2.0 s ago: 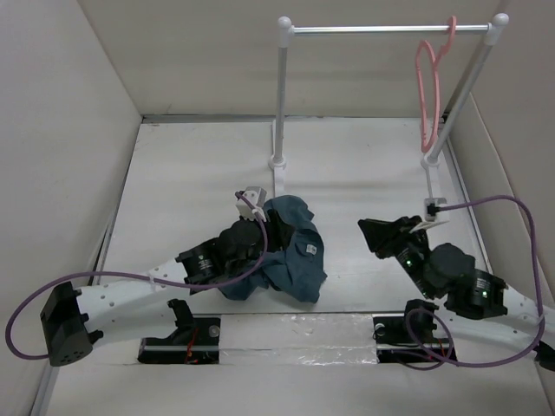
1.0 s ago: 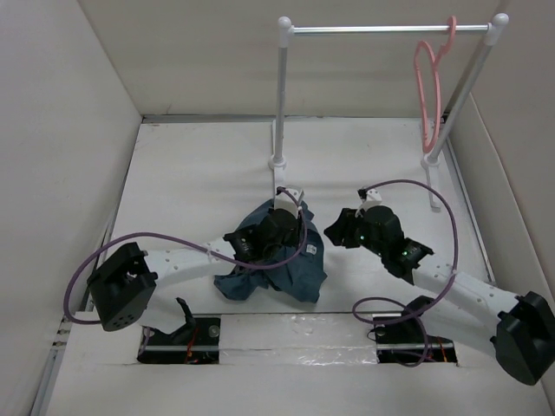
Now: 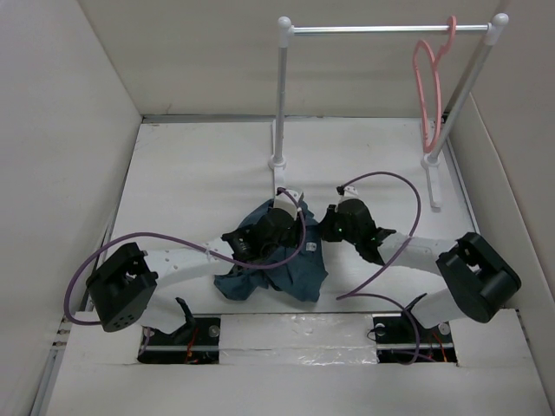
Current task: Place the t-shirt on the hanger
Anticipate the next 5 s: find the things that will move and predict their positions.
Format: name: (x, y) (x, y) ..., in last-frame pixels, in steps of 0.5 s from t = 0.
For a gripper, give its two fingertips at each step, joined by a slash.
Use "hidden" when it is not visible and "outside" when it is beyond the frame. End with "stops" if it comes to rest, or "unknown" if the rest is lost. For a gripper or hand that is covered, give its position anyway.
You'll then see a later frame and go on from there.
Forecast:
robot's left gripper: (289, 224)/(302, 229) (293, 211)/(306, 218) (298, 206)/(310, 213) (304, 204)/(314, 211) (305, 208)/(313, 213) (305, 205)/(306, 206) (284, 191)/(285, 192) (278, 192)/(284, 194) (286, 198)/(295, 201) (291, 203)/(296, 205) (294, 194)/(296, 194)
robot's right gripper: (315, 227)/(315, 227) (320, 208)/(320, 208) (324, 212)/(324, 212) (324, 215)/(324, 215) (323, 214)/(323, 214) (325, 214)/(325, 214) (309, 194)/(309, 194) (306, 190)/(306, 190) (310, 194)/(310, 194) (316, 197)/(316, 197) (320, 203)/(320, 203)

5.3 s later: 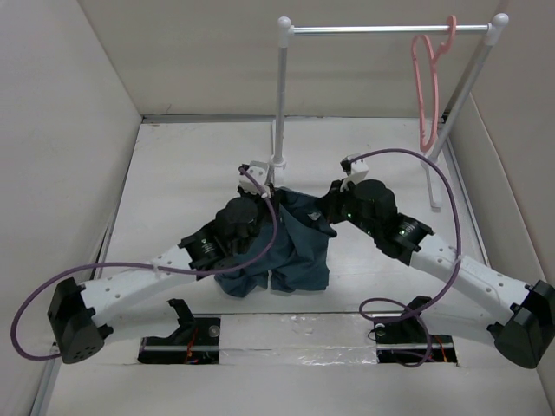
pink plastic hanger: (433, 84) (433, 84) (433, 84) (433, 84) (433, 84) (435, 76) (410, 97) (351, 151) (347, 197) (340, 216) (329, 218)
robot's left gripper: (278, 188)/(279, 189) (272, 209)/(274, 209) (283, 212)/(285, 213) (286, 218)/(288, 218) (289, 220)/(290, 221) (289, 221)/(291, 222) (289, 221)/(291, 222) (292, 207)/(293, 208) (272, 173)/(274, 173) (267, 167)/(268, 167) (266, 166)/(267, 166)
robot's right gripper: (317, 200)/(317, 200) (308, 206)/(308, 206) (320, 199)/(336, 195) (407, 108)/(439, 117) (423, 92)/(446, 101) (429, 106)/(430, 107) (433, 105)/(434, 105) (363, 175)/(364, 175) (378, 233)/(378, 233) (371, 243)/(371, 243) (357, 241)/(357, 241)

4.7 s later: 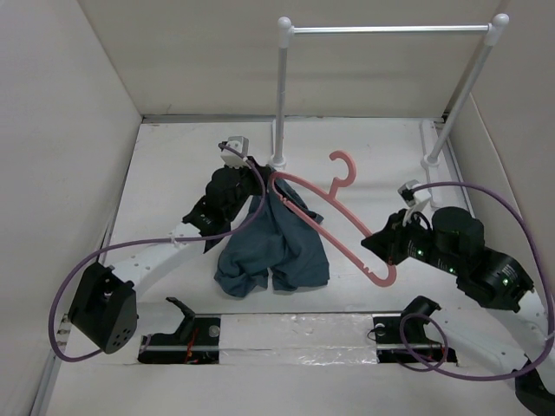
dark teal t-shirt: (273, 240) (272, 239) (256, 220) (249, 208) (243, 192) (244, 163) (250, 144) (253, 140) (247, 152) (241, 164) (240, 165)
pink plastic hanger: (334, 220) (326, 217) (277, 202) (280, 203) (272, 187) (263, 155) (258, 129) (265, 126) (260, 144) (250, 155) (246, 153)
robot's left gripper: (266, 168)/(268, 168) (272, 167)/(273, 167) (270, 168)/(271, 168) (244, 163)/(246, 163) (226, 138)/(227, 138) (236, 147)/(237, 147) (266, 149)/(267, 149) (250, 155)/(262, 161) (245, 131)/(266, 133) (234, 124)/(252, 118) (241, 122)/(253, 116)
robot's right gripper: (361, 241)/(361, 241) (354, 239)/(354, 239) (302, 219)/(302, 219) (293, 222)/(293, 221) (308, 211)/(308, 211) (268, 187)/(269, 187) (287, 153)/(288, 153) (292, 169)/(293, 169) (289, 188)/(289, 188) (283, 198)/(283, 198) (276, 196)/(277, 195)

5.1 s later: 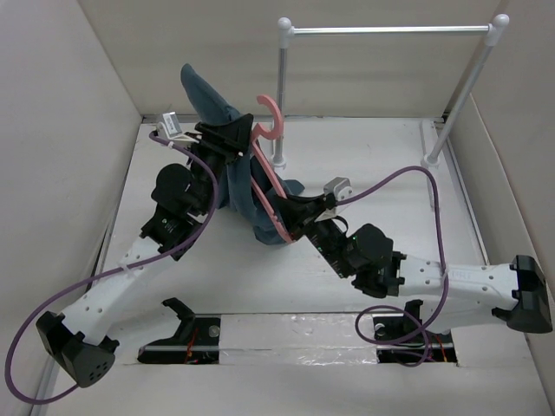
dark teal t-shirt: (240, 165) (237, 163) (240, 159) (240, 160) (238, 172) (238, 172) (238, 173) (238, 175) (245, 180) (249, 191) (251, 222)
pink plastic hanger: (245, 153) (235, 151) (243, 145) (242, 148) (233, 162) (233, 164) (233, 167) (233, 168) (238, 160) (234, 162) (233, 189)
robot's left gripper: (241, 120)/(250, 115) (235, 125)/(238, 123) (241, 127)/(252, 122) (246, 123)/(250, 121) (237, 144)/(241, 143) (236, 149)/(239, 148) (237, 152)/(240, 151) (234, 155)/(237, 155) (238, 140)/(242, 139) (234, 141)/(238, 140) (235, 173)/(237, 172)
robot's right gripper: (273, 194)/(273, 194) (261, 201)/(261, 200) (266, 198)/(267, 197) (267, 198)/(268, 197) (272, 217)/(286, 203) (274, 244)/(280, 238) (259, 241)/(267, 235) (261, 236)/(261, 236) (268, 274)/(268, 274) (274, 282)/(274, 282) (237, 300)/(252, 284)

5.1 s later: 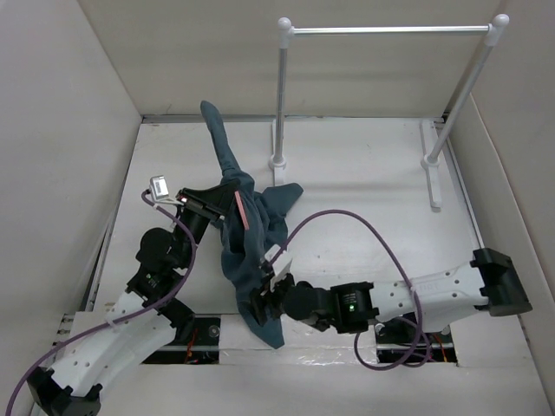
pink plastic hanger: (232, 196) (237, 206) (238, 207) (240, 208) (243, 209) (245, 211) (248, 213) stops
robot's left gripper: (234, 180)/(237, 179) (240, 192)/(242, 191) (240, 194)/(242, 193) (245, 196)/(247, 195) (247, 197)/(249, 197) (248, 198)/(250, 198) stops
robot's right gripper: (241, 299)/(258, 281) (245, 247)/(245, 247) (245, 242)/(252, 237) (256, 230)/(266, 224) (254, 228)/(263, 220) (257, 224)/(257, 224) (270, 200)/(270, 200) (265, 203)/(270, 201) (280, 217)/(280, 217) (274, 243)/(275, 242) (271, 243)/(272, 243)

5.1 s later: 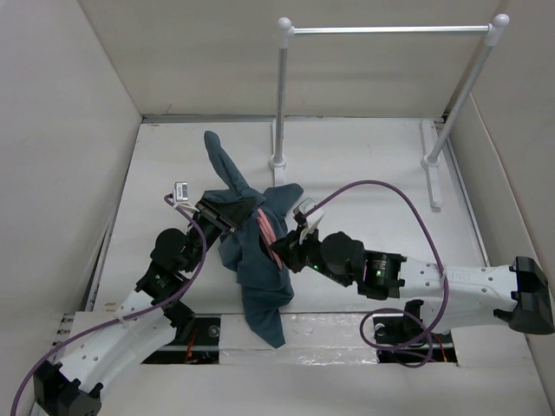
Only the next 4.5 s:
dark teal t-shirt: (254, 239) (255, 239) (259, 240) (262, 242) (268, 248) (269, 248) (268, 243) (274, 240) (298, 212) (333, 198)
pink plastic hanger: (251, 215) (252, 214) (258, 214) (272, 217) (280, 226) (282, 229) (287, 234) (298, 227) (323, 178) (372, 138)
robot's left gripper: (251, 200)/(253, 199) (250, 200)/(252, 199) (255, 198)/(258, 196) (228, 172)/(246, 167) (227, 150)/(247, 142) (229, 147)/(236, 144) (224, 133)/(226, 132) (205, 107)/(207, 107) (200, 82)/(202, 81) (210, 164)/(214, 163)
robot's right gripper: (270, 244)/(272, 242) (264, 241)/(270, 236) (269, 238)/(270, 238) (287, 239)/(287, 239) (298, 246)/(298, 246) (297, 251)/(298, 251) (304, 252)/(305, 252) (315, 252)/(315, 251) (349, 163)/(349, 163) (376, 145)/(377, 145)

